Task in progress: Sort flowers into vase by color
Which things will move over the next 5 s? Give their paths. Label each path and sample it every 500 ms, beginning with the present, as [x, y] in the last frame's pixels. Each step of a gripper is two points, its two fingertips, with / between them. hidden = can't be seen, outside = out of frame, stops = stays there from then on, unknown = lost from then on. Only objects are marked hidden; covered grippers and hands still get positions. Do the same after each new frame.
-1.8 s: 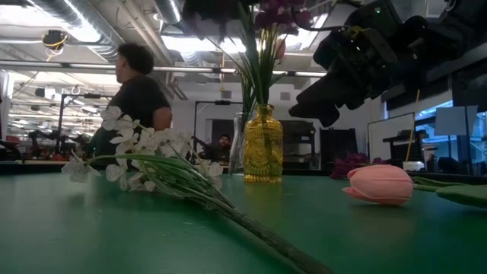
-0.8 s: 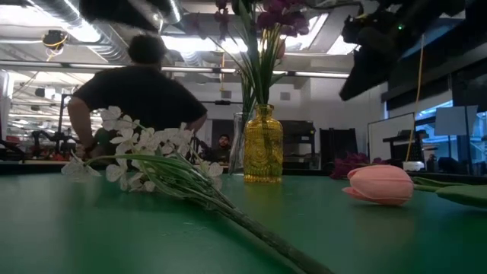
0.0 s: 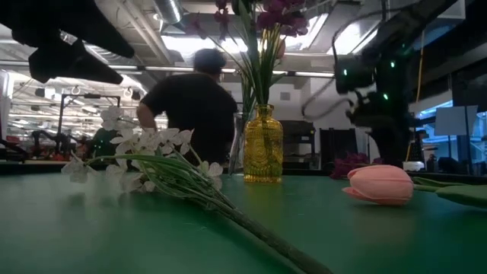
purple flower sprig: [361, 167] [361, 167] [354, 162] [345, 98] [353, 49] [347, 19] [320, 17] [300, 19] [293, 23] [291, 27] [289, 33]
robot's left gripper: [122, 81]/[132, 57] [124, 75]/[133, 48] [125, 74]/[134, 46] [126, 72]/[135, 43] [141, 52]/[151, 23] [153, 53]/[165, 27] [165, 59]/[178, 32] stops
robot's right gripper: [387, 162]/[396, 160] [398, 185]/[407, 184] [401, 182]/[402, 182] [368, 114]/[368, 114] [353, 20]/[352, 21] [350, 22]/[350, 22] [319, 2]/[318, 2] [296, 0]/[296, 1] [289, 8]/[289, 9] [285, 22]/[284, 22] [276, 47]/[276, 47]

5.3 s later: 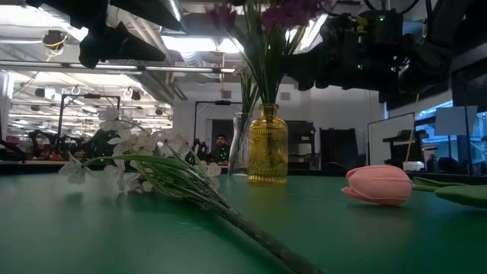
purple flower sprig: [289, 37] [291, 41] [293, 44] [298, 44] [312, 47] [326, 50] stops
yellow glass vase: [268, 146] [272, 146] [276, 146] [282, 146] [294, 147] [307, 148] stops
robot's left gripper: [167, 57]/[180, 29] [167, 57]/[180, 29] [167, 57]/[180, 29] [166, 60]/[177, 28] [164, 62]/[175, 27] [163, 64]/[172, 27] [156, 65]/[160, 23] [152, 73]/[156, 35] stops
robot's right gripper: [275, 58]/[274, 58] [275, 71]/[275, 71] [281, 73]/[275, 82] [304, 70]/[287, 91] [334, 81]/[321, 100] [376, 97]/[362, 119] [423, 104]/[398, 128] outside/[446, 115] outside/[469, 126] outside outside

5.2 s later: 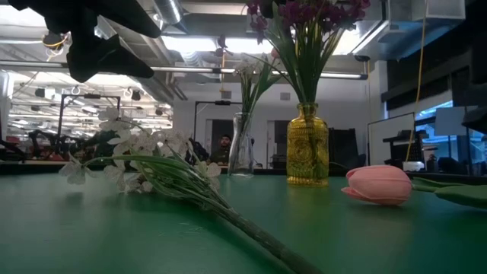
robot's left gripper: [152, 74]/[157, 36] [153, 74]/[158, 37] [154, 73]/[159, 37] [151, 80]/[158, 50] [152, 82]/[159, 53] [152, 82]/[159, 53] [153, 83]/[160, 52] [176, 82]/[190, 53] [210, 62]/[223, 43] [180, 64]/[192, 56] [176, 77]/[189, 71]

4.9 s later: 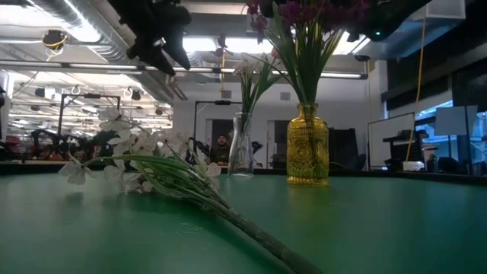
robot's left gripper: [175, 75]/[189, 69] [195, 64]/[205, 53] [204, 74]/[210, 60] [214, 58]/[218, 39] [218, 49]/[220, 31] [208, 70]/[212, 55] [205, 87]/[210, 72] [206, 86]/[210, 71] [207, 85]/[211, 69] stops

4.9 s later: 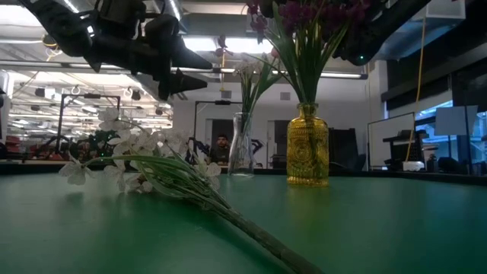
robot's left gripper: [207, 84]/[211, 68] [208, 84]/[212, 67] [211, 74]/[214, 56] [225, 17]/outside [236, 18]/[242, 4] [239, 20]/[244, 3] [248, 16]/[254, 0] [260, 12]/outside [262, 4]/outside [262, 6]/outside [263, 1]/outside

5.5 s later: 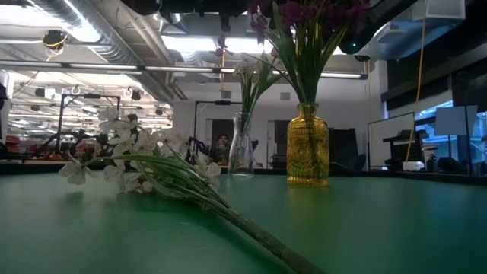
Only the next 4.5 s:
pink tulip: [265, 19] [259, 16] [243, 11] [229, 13] [228, 24] [229, 36] [235, 56] [239, 68] [238, 80] [234, 84]
robot's left gripper: outside outside outside outside [227, 26]/[227, 26] [232, 50]/[232, 50] [237, 71]/[237, 71] [237, 90]/[237, 90] [235, 102]/[237, 100] [227, 99]/[231, 94]
robot's right gripper: outside outside outside outside outside outside/[279, 4] stops

